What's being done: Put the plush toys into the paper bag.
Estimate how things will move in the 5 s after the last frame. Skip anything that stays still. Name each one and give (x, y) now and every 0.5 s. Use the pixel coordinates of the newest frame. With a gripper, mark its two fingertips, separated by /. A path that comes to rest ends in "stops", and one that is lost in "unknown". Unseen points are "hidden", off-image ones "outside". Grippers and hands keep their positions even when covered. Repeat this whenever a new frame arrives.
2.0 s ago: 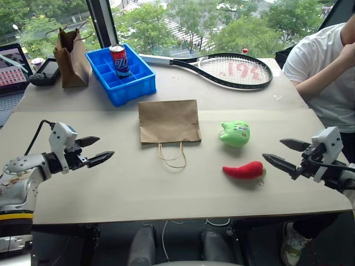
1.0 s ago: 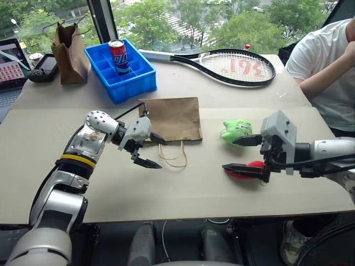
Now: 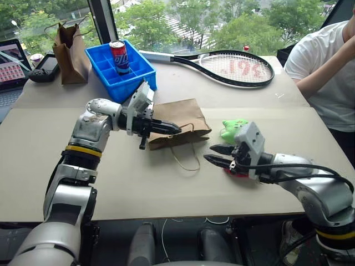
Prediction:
brown paper bag: (176, 124) (177, 127) (177, 131) (175, 126) (176, 130) (176, 130) (177, 131) (178, 131) (179, 130) (179, 127) (191, 135)
green plush toy: (236, 131) (234, 131) (233, 131) (233, 131) (233, 131) (232, 131) (245, 122) (262, 112) (220, 127) (191, 133) (197, 139)
left gripper: (181, 129)/(181, 131) (191, 107)/(191, 110) (200, 86)/(200, 89) (191, 67)/(191, 70) (196, 91)/(196, 94) (200, 95)/(200, 98) (201, 95)/(201, 98) (201, 95)/(201, 98) (208, 95)/(208, 98) (216, 95)/(216, 97) (214, 100)/(214, 103)
right gripper: (210, 147)/(204, 156) (198, 145)/(194, 152) (187, 142)/(184, 148) (185, 143)/(182, 149) (187, 139)/(184, 144) (236, 112)/(219, 122) (258, 106)/(247, 112) (267, 110)/(265, 114) (224, 123)/(221, 128) (192, 128)/(190, 132) (210, 127)/(198, 142)

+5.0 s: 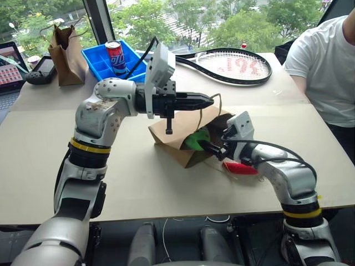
brown paper bag: (191, 135) (191, 136) (191, 136) (191, 137) (176, 134) (168, 137) (169, 138) (171, 138) (172, 139) (172, 132) (187, 135)
green plush toy: (197, 139) (195, 141) (195, 141) (197, 140) (189, 136) (184, 137) (183, 139) (183, 139) (184, 140) (184, 127) hidden
red chili plush toy: (243, 167) (247, 166) (239, 157) (210, 136) hidden hidden (192, 129) (192, 129) (193, 130) (189, 112) hidden
left gripper: (214, 100)/(214, 103) (215, 105)/(215, 108) (216, 105)/(216, 107) (221, 100)/(221, 103) (218, 96)/(218, 99) (216, 95)/(216, 97) (215, 95)/(215, 97) (214, 94)/(214, 96) (214, 94)/(214, 96) (208, 93)/(208, 95) (190, 78)/(190, 81)
right gripper: (210, 127)/(198, 142) (252, 150)/(240, 163) (245, 156)/(239, 163) (215, 135)/(212, 140) (191, 128)/(189, 135) (183, 127)/(180, 135) (205, 132)/(197, 142) (250, 143)/(233, 153) (223, 150)/(220, 151) (222, 113)/(220, 114) (211, 80)/(209, 81)

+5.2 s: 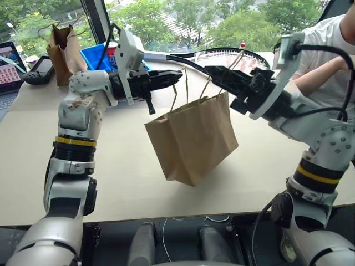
brown paper bag: (192, 137) (190, 131) (184, 132) (186, 142) (191, 145) (191, 144) (190, 144) (189, 143) (188, 141) (194, 140) (199, 139)
left gripper: (183, 73)/(183, 75) (187, 62)/(187, 65) (189, 64)/(189, 66) (160, 77)/(164, 92) (142, 103)/(148, 125) (153, 133)/(159, 156) (164, 137)/(172, 161) (167, 145)/(174, 170) (170, 146)/(180, 168) (172, 138)/(179, 154) (174, 131)/(177, 139)
right gripper: (207, 66)/(204, 68) (210, 71)/(207, 73) (204, 87)/(202, 89) (219, 116)/(216, 128) (226, 141)/(221, 156) (208, 156)/(204, 161) (195, 149)/(194, 151) (190, 147)/(189, 149) (182, 147)/(181, 149) (206, 153)/(204, 156) (229, 160)/(228, 162)

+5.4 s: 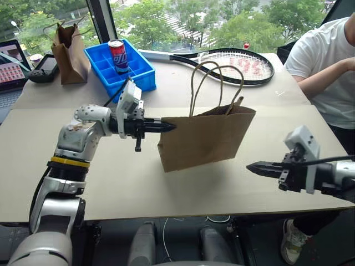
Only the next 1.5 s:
brown paper bag: (204, 137) (207, 141) (205, 146) (204, 149)
left gripper: (175, 125)/(176, 127) (158, 128)/(162, 134) (134, 133)/(141, 144) (110, 144)/(123, 157)
right gripper: (248, 165)/(246, 167) (263, 160)/(258, 166) (273, 155)/(263, 164) (283, 150)/(266, 164)

